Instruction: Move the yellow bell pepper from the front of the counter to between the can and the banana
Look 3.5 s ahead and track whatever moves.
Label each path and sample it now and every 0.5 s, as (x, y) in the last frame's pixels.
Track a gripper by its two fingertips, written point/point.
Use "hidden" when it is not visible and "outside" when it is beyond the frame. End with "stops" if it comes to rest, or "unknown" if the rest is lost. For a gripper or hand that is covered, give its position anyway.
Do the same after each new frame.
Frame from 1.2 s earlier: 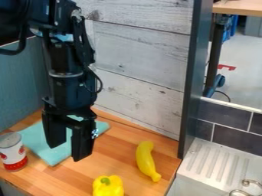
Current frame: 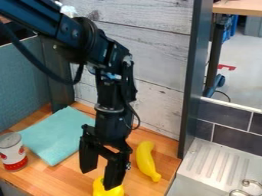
yellow bell pepper: (108, 191) (107, 190) (107, 189) (97, 170) (87, 151) (85, 145) (88, 147) (90, 149)
black robot gripper: (88, 170)/(113, 187) (92, 176)/(107, 185) (97, 184)/(105, 187) (87, 163)/(94, 165) (77, 142)/(83, 144) (75, 135)/(81, 136) (79, 137)/(85, 138) (82, 138)/(88, 140)

